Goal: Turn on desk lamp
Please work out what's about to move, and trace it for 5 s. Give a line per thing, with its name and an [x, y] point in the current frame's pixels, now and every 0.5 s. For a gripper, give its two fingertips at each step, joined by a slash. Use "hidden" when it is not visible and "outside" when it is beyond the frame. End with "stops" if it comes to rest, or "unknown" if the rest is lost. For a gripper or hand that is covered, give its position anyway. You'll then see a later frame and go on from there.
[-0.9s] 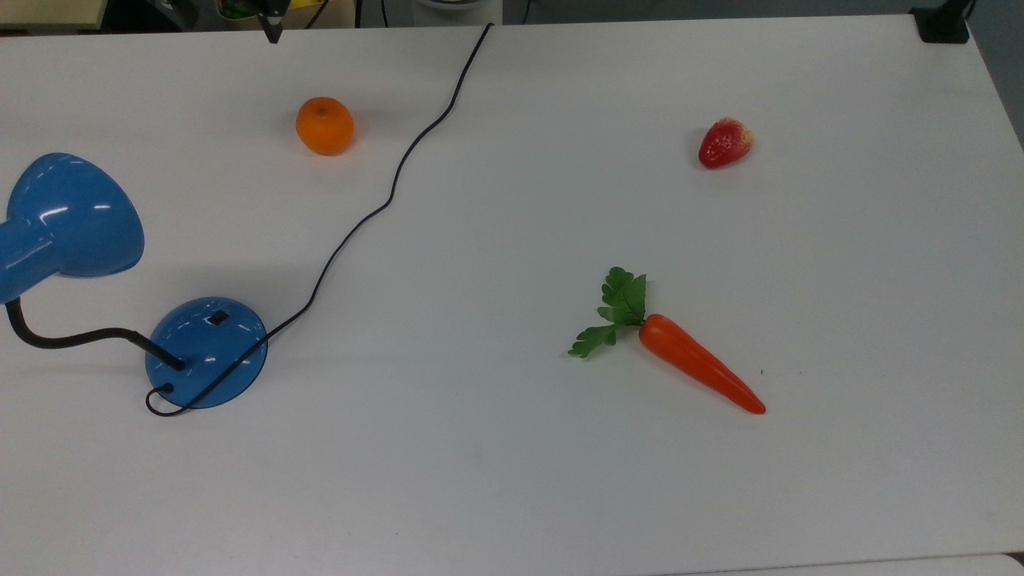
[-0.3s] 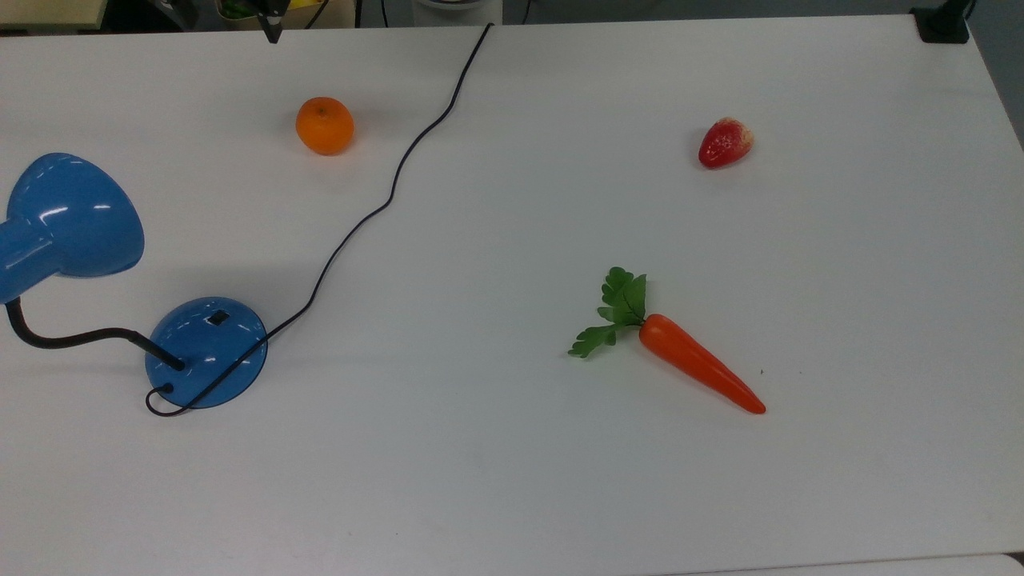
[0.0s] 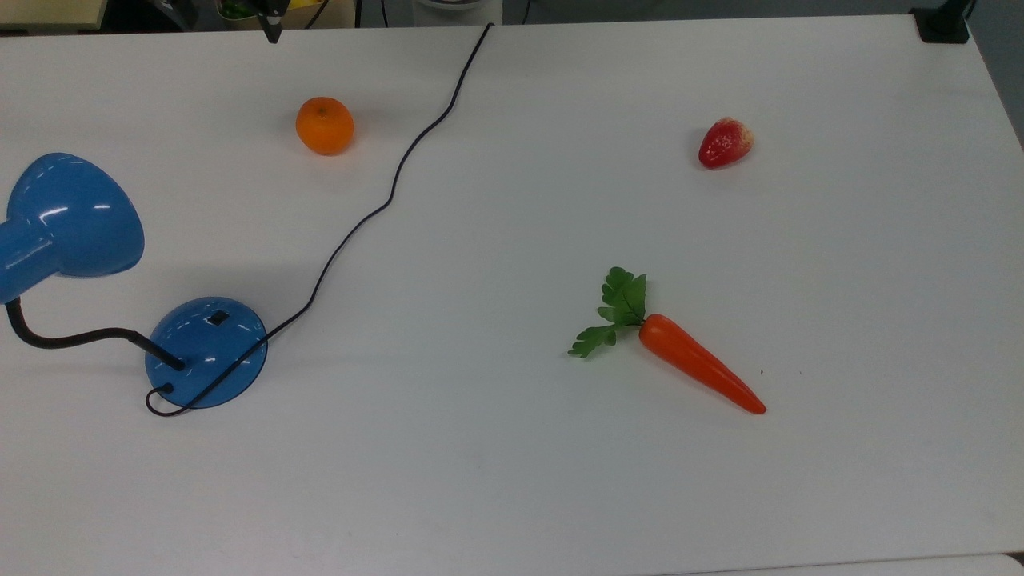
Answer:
gripper: [196, 25]/[272, 38] [194, 24]/[270, 37] [192, 24]/[268, 37] [179, 33]/[245, 50] [159, 71]/[185, 79] [161, 126]/[174, 132] [196, 216]/[196, 216] [209, 241]/[210, 242] [214, 254]/[215, 254] [212, 283]/[213, 283] [208, 304]/[209, 305]

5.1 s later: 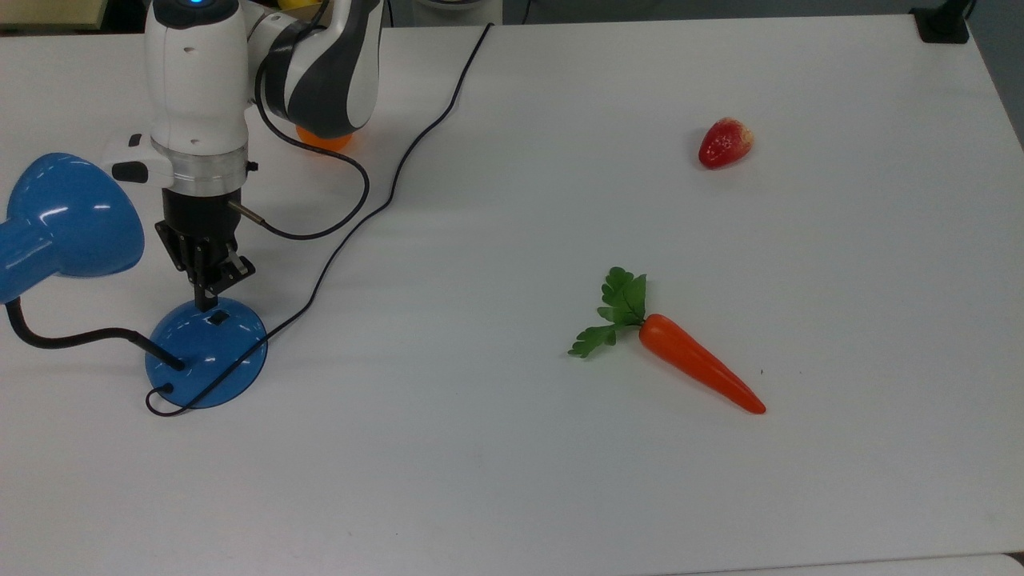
gripper: [208, 306]/[209, 306] [209, 310]/[210, 310] [210, 312]/[210, 312] [211, 313]/[211, 313] [211, 317]/[211, 317] [212, 318]/[212, 318] [211, 326]/[211, 326] [206, 327]/[207, 328] [207, 305]/[207, 305] [240, 222]/[241, 223] [253, 111]/[282, 117]

